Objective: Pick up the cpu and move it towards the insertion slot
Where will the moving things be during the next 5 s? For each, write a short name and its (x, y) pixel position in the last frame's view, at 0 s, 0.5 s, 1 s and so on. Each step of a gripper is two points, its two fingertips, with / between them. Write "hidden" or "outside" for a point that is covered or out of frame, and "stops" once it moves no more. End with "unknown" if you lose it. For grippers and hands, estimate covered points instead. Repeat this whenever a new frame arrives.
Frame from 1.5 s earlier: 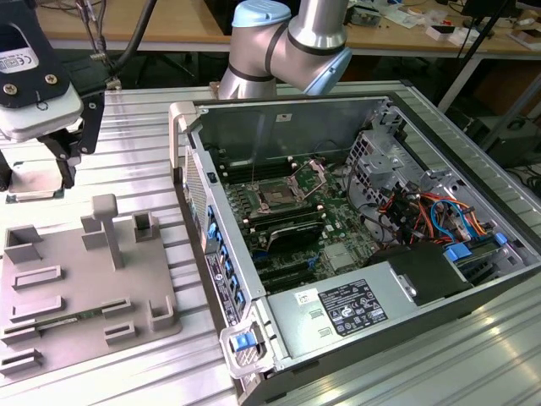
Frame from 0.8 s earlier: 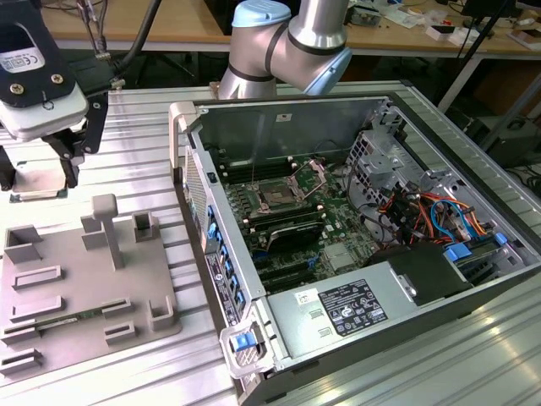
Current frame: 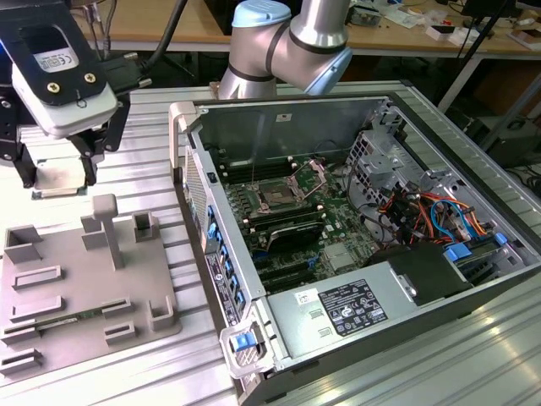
square CPU chip: (60, 177) (67, 176) (74, 176) (80, 175) (87, 174) (90, 174) (93, 173) (95, 173) (98, 173) (102, 172) (104, 172)
gripper: (93, 178)/(42, 182) (101, 177)/(51, 181) (110, 176)/(60, 180) (115, 176)/(66, 179) (118, 175)/(69, 179) (120, 175)/(71, 179) (122, 174)/(73, 178) (124, 174)/(76, 178) (128, 174)/(80, 177) (130, 173)/(82, 177) (133, 173)/(85, 177)

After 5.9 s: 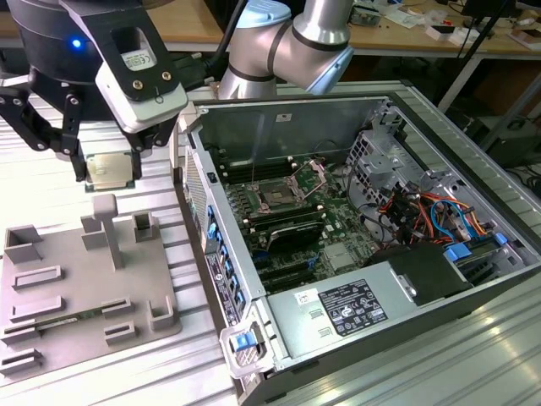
square CPU chip: (109, 171) (112, 171) (114, 170) (117, 170) (119, 170) (122, 170) (124, 169) (126, 169) (128, 169) (131, 169) (135, 168)
gripper: (138, 172)/(91, 176) (140, 172)/(94, 175) (142, 172)/(96, 175) (145, 171)/(98, 175) (147, 171)/(101, 175) (149, 171)/(103, 174) (151, 171)/(105, 174) (152, 171)/(107, 174) (154, 170)/(109, 174) (158, 170)/(112, 173) (161, 170)/(116, 173)

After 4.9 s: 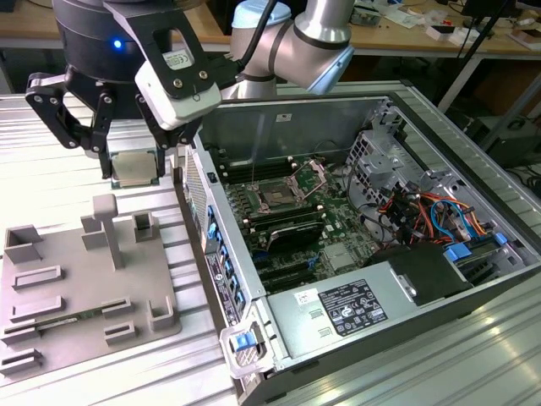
square CPU chip: (134, 168) (137, 168) (138, 168) (139, 168) (141, 168) (142, 168) (145, 167) (146, 167) (148, 167) stops
gripper: (160, 170)/(115, 173) (163, 170)/(118, 173) (164, 169)/(119, 173) (165, 169)/(121, 173) (166, 169)/(122, 172) (168, 169)/(123, 172) (170, 169)/(125, 172) (171, 168)/(127, 172) (173, 168)/(129, 172) stops

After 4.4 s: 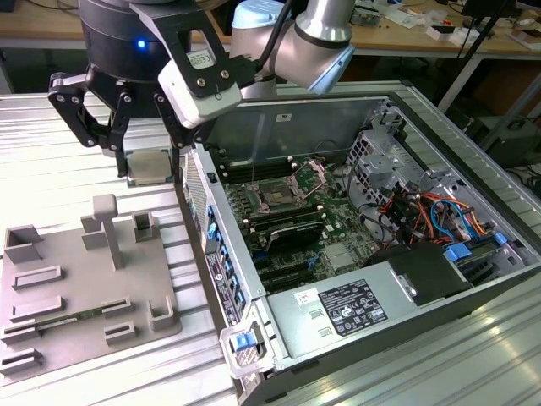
square CPU chip: (150, 167) (151, 167) (154, 167) (156, 167) (158, 167) (161, 167) (165, 166) (169, 165) (172, 165) (175, 165) (178, 165)
gripper: (174, 168)/(130, 171) (176, 168)/(132, 171) (178, 168)/(134, 171) (180, 167)/(137, 171) (182, 167)/(139, 170) (185, 167)/(142, 170) (189, 166)/(147, 170) (192, 166)/(149, 169) (195, 166)/(153, 169) (198, 165)/(156, 168) (199, 165)/(158, 168)

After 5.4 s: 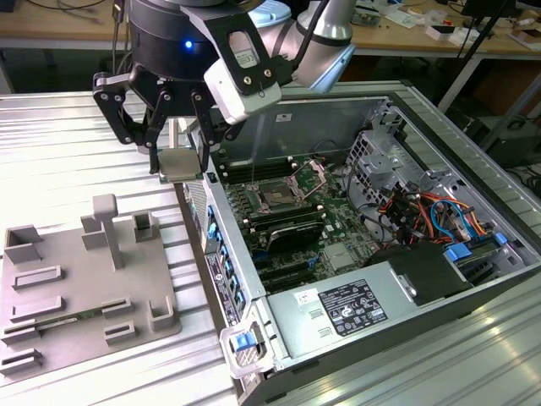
square CPU chip: (180, 165) (182, 165) (185, 164) (187, 164) (190, 164) (192, 164) (195, 163) (197, 163) (199, 163) (202, 163) (204, 163)
gripper: (202, 165)/(160, 168) (204, 165)/(163, 168) (207, 164)/(166, 167) (209, 164)/(168, 167) (211, 164)/(170, 167) (213, 164)/(173, 167) (216, 164)/(176, 167) (218, 164)/(178, 166) (220, 163)/(180, 166) (221, 163)/(182, 166) (224, 163)/(184, 166)

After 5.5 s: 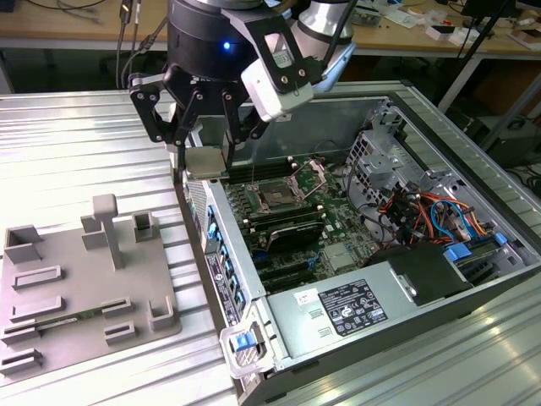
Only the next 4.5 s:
square CPU chip: (206, 162) (209, 162) (212, 162) (215, 162) (218, 162) (223, 162) (229, 162) (234, 163) (240, 163) (245, 164)
gripper: (225, 163)/(186, 166) (227, 163)/(188, 166) (229, 163)/(190, 166) (231, 163)/(192, 165) (235, 162)/(197, 165) (240, 162)/(203, 165) (247, 162)/(210, 165) (251, 162)/(214, 165) (257, 162)/(220, 165) (261, 163)/(226, 165)

